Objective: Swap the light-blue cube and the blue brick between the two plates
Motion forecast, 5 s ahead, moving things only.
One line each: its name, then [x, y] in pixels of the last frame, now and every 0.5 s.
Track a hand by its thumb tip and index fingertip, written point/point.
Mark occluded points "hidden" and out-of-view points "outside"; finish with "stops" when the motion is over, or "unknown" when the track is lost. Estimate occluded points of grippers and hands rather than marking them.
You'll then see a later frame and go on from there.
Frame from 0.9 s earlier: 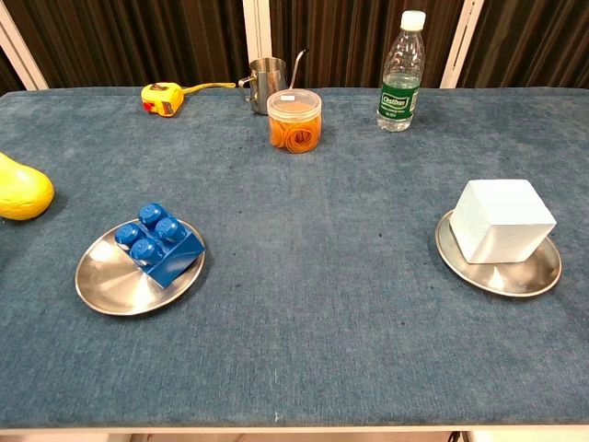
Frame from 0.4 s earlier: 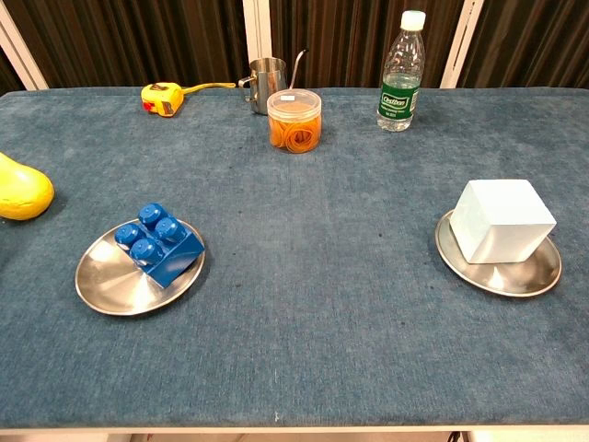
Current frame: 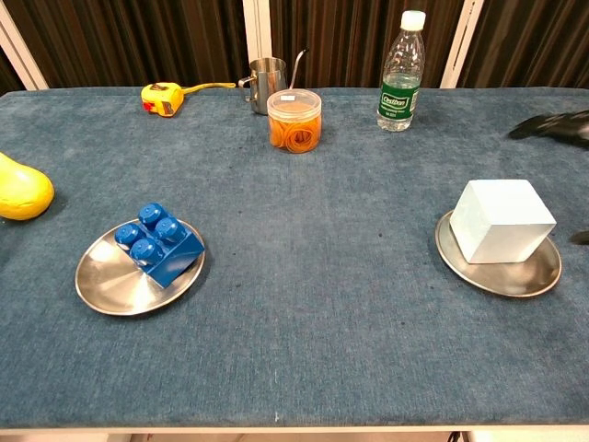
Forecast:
light-blue cube: [502, 221] [503, 225] [465, 184] [330, 172] [314, 182] stops
blue toy brick: [161, 246] [161, 246] [161, 246] [161, 246] [161, 246] [161, 246] [162, 249] [203, 238] [299, 261] [315, 270] [322, 274]
left robot hand: outside outside outside outside outside [113, 293]/[179, 195] [135, 288]/[187, 216] [190, 276]/[234, 216] [291, 294]/[336, 224] [341, 277]/[402, 177] [337, 216]/[381, 123]
right robot hand: [572, 239]/[510, 135] [529, 250]/[488, 185] [488, 212]/[454, 141] [351, 195]/[319, 132] [357, 205]/[301, 114] outside outside outside outside outside outside

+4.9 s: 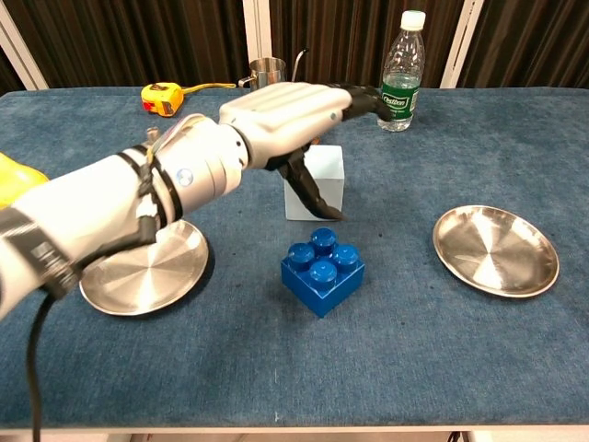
light-blue cube: [314, 182] [315, 184] [295, 169] [195, 197] [136, 235] stops
blue toy brick: [322, 274] [322, 274] [322, 274] [322, 274] [322, 274] [322, 274] [322, 274] [318, 269] [395, 221] [472, 213] [495, 235]
left robot hand: [341, 217]/[388, 119] [320, 211]/[351, 142] [290, 196]/[316, 129] [192, 227]/[224, 155] [124, 267]/[175, 190] [57, 259]/[131, 143] outside outside outside outside outside
right robot hand: outside outside outside outside outside [587, 221]/[545, 122] [444, 279]/[369, 180] [346, 299]/[280, 230] [407, 251]/[362, 199] [496, 248]/[438, 175] [532, 274]/[458, 180]

